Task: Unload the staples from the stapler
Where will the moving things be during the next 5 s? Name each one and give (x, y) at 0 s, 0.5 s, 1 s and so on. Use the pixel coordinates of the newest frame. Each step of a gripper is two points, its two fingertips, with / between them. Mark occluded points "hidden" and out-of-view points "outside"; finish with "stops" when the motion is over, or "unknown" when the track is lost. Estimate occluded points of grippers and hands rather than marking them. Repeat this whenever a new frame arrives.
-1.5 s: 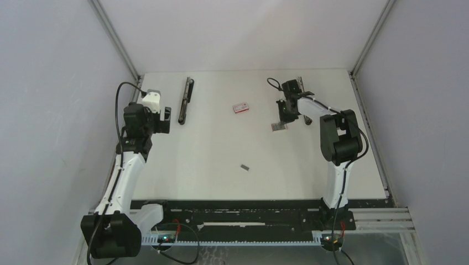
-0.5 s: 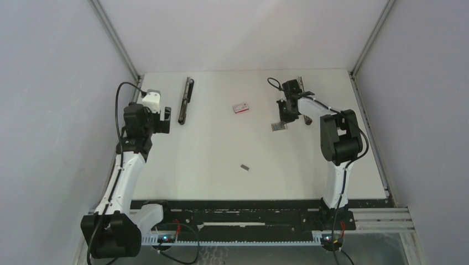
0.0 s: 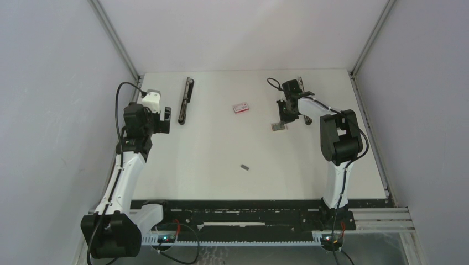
robot's right gripper: (283, 123)/(283, 123) (283, 123)/(283, 123) (282, 125)/(282, 124) (282, 125)/(283, 125) (280, 125)/(283, 125) (266, 118)/(283, 111) (251, 150)/(262, 136) (242, 166)/(249, 154) (242, 172)/(246, 164) stops

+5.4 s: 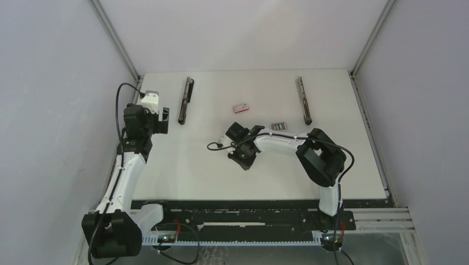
robot's right gripper: (245, 169)/(246, 167) (247, 165)/(248, 163) (265, 137)/(266, 135) (276, 126)/(278, 125) stops

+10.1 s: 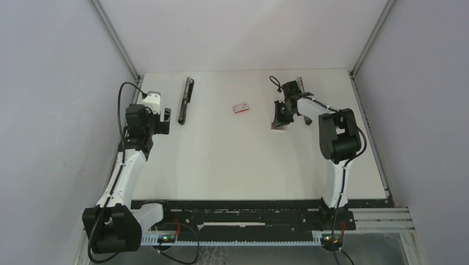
small grey staple strip: (278, 126) (277, 126) (275, 128) (270, 131) stops
open cardboard tray of staples: (278, 126) (278, 126) (276, 128) (271, 131) stops
robot's right gripper: (274, 126)/(276, 126) (274, 126)/(275, 126) (269, 129)/(271, 129) (265, 132)/(267, 132) stops

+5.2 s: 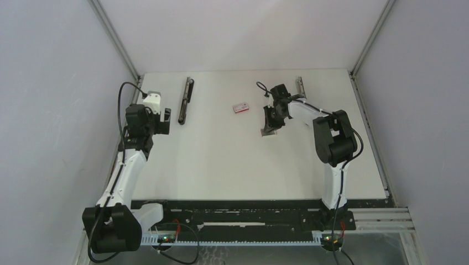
robot's left gripper: (142, 119)/(165, 122) (143, 119)/(165, 121) (143, 118)/(165, 121) (143, 118)/(165, 121) (143, 119)/(165, 121) (157, 120)/(177, 127) (195, 105)/(207, 120) (220, 93)/(229, 108) (233, 101)/(241, 115) (229, 96)/(241, 108) (227, 85)/(240, 98)
robot's right gripper: (266, 131)/(267, 131) (265, 132)/(267, 132) (265, 132)/(268, 132) (263, 131)/(266, 131) (268, 119)/(278, 118) (265, 128)/(282, 122) (279, 123)/(295, 118) (288, 121)/(304, 118) (294, 119)/(309, 115) stops

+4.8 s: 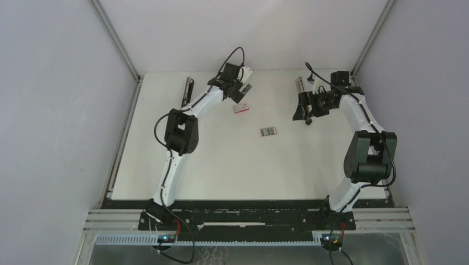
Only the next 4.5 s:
robot's left gripper: (225, 86)/(239, 97) (235, 89)/(245, 104) (234, 93)/(244, 108) (238, 97)/(247, 112) (234, 102)/(244, 114) (233, 107)/(246, 115) (235, 109)/(247, 116) (236, 113)/(247, 120) (233, 117)/(241, 124) (236, 114)/(246, 121)
robot's right gripper: (294, 118)/(309, 115) (295, 118)/(310, 115) (295, 118)/(309, 115) (294, 118)/(308, 115) (294, 118)/(308, 116) (294, 118)/(308, 116) (293, 118)/(307, 116) (293, 117)/(306, 116) (280, 123)/(294, 119) (280, 125)/(294, 121)

